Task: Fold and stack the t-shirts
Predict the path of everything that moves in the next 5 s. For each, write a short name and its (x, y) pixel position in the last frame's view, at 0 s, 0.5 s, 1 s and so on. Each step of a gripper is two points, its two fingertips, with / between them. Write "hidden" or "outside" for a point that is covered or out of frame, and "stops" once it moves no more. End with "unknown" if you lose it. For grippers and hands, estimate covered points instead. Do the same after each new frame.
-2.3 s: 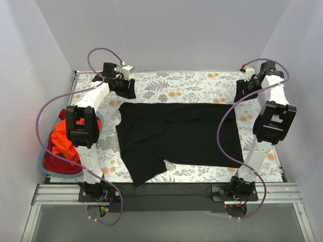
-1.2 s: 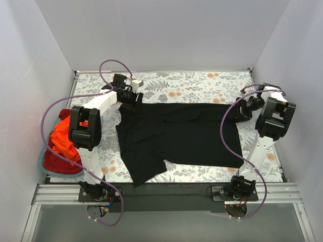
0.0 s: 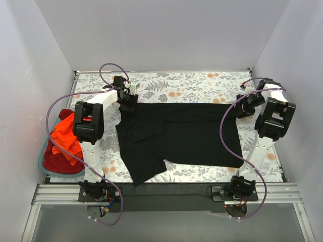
black t-shirt: (176, 138) (176, 138) (176, 135) (177, 122) (177, 122) (177, 122) (177, 122) (177, 122) (177, 124) (178, 119) (179, 115)
robot's left gripper: (133, 113)/(137, 113) (135, 111)/(138, 111) (135, 107)/(138, 107) (132, 94)/(141, 95) (132, 117)/(138, 125) (134, 129)/(140, 138) (136, 141)/(140, 149) (137, 146)/(138, 153) (135, 151)/(135, 152) (130, 132)/(130, 133) (133, 116)/(134, 117)
robot's right gripper: (233, 116)/(238, 117) (227, 104)/(230, 103) (226, 108)/(230, 107) (224, 97)/(235, 92) (230, 130)/(236, 121) (233, 151)/(237, 143) (237, 146)/(237, 146) (237, 145)/(237, 145) (238, 145)/(238, 145) (240, 133)/(240, 133) (238, 117)/(238, 117)

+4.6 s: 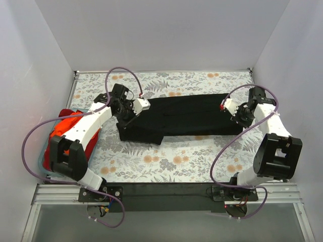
robot's left gripper: (131, 126)/(131, 127) (134, 112)/(134, 113) (135, 109)/(135, 110) (134, 108)/(135, 108) (134, 108)/(135, 110) (119, 111)/(128, 114) (121, 124)/(131, 125) (126, 127)/(127, 127) (122, 130)/(125, 131) (126, 117)/(132, 117) (129, 125)/(136, 123)
robot's right gripper: (240, 125)/(240, 125) (237, 113)/(237, 113) (234, 110)/(234, 110) (233, 109)/(233, 109) (232, 110)/(233, 108) (236, 116)/(243, 112) (232, 122)/(239, 121) (236, 122)/(236, 122) (238, 130)/(241, 129) (222, 112)/(227, 110) (174, 119)/(179, 118)

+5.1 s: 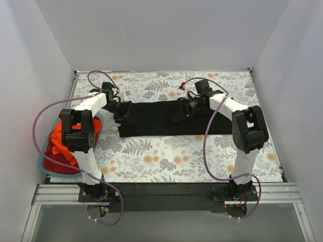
robot's left gripper: (129, 125)/(136, 123) (129, 127)/(135, 125) (130, 127)/(135, 126) (132, 125)/(133, 125) (136, 109)/(136, 109) (137, 112)/(137, 112) (135, 123)/(136, 123) (132, 117)/(137, 116) (158, 117)/(160, 117) (153, 116)/(157, 116) (138, 121)/(142, 122)
robot's right gripper: (172, 121)/(176, 120) (160, 127)/(165, 129) (156, 129)/(160, 131) (158, 128)/(158, 128) (161, 114)/(161, 114) (162, 115)/(162, 115) (163, 120)/(163, 120) (166, 116)/(169, 116) (198, 107)/(199, 107) (212, 108)/(214, 107) (219, 113)/(221, 112)

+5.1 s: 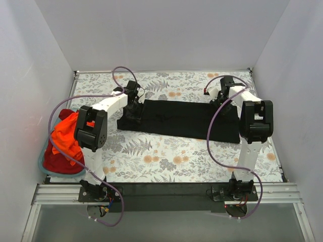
black t-shirt: (180, 119) (182, 126) (179, 126) (178, 128) (173, 129) (171, 125) (170, 122) (170, 120) (170, 118) stops
robot's left gripper: (137, 123)/(141, 124) (147, 93)/(151, 94) (150, 81)/(155, 83) (151, 104)/(156, 104) (155, 102)/(158, 102) (154, 91)/(161, 92) (155, 99)/(158, 99) (154, 105)/(157, 105) (154, 102)/(157, 102) (146, 81)/(157, 85) (148, 119)/(153, 135)
robot's right gripper: (220, 118)/(221, 117) (202, 149)/(203, 148) (197, 141)/(197, 140) (190, 156)/(190, 155) (171, 151)/(171, 151) (182, 99)/(183, 99) (181, 101)/(182, 101) (181, 105)/(182, 105) (179, 102)/(181, 101) (182, 82)/(192, 72) (187, 122)/(190, 104)

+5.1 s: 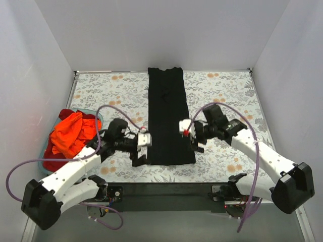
black t-shirt: (170, 117) (170, 117) (170, 117) (169, 119) (169, 120) (168, 111) (168, 106) (168, 104) stops
robot's left gripper: (151, 144)/(151, 162) (155, 160)/(153, 173) (156, 159)/(155, 168) (157, 161)/(157, 162) (156, 155)/(156, 157) (156, 126)/(156, 127) (155, 108)/(155, 109) (154, 105)/(155, 106) (150, 97)/(152, 105) (149, 111)/(151, 122) (151, 126)/(152, 136)
robot's right gripper: (187, 148)/(187, 132) (188, 167)/(186, 159) (185, 162)/(184, 158) (184, 160)/(184, 160) (185, 160)/(185, 160) (183, 131)/(183, 131) (181, 113)/(181, 113) (180, 108)/(180, 108) (182, 107)/(181, 99) (185, 120)/(185, 113) (186, 137)/(185, 131)

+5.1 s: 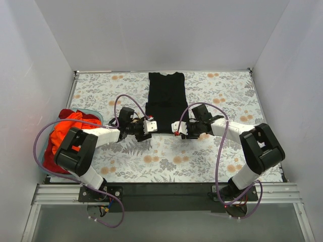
black t-shirt: (168, 103) (168, 103) (168, 103) (167, 109) (166, 118) (165, 129) (165, 133) (167, 143) stops
robot's left gripper: (151, 127)/(152, 137) (151, 130)/(151, 134) (151, 132)/(151, 133) (151, 113)/(151, 114) (151, 142)/(150, 143) (148, 114)/(148, 115) (148, 123)/(148, 124) (152, 124)/(153, 132) (166, 131)/(167, 137) (166, 134)/(166, 140) (166, 138)/(166, 139)
robot's right gripper: (185, 137)/(185, 131) (185, 134)/(184, 126) (184, 132)/(184, 132) (186, 113)/(186, 113) (189, 141)/(189, 141) (181, 118)/(181, 118) (181, 126)/(181, 126) (182, 128)/(183, 124) (178, 114)/(178, 113) (177, 113)/(178, 113) (176, 116)/(176, 115)

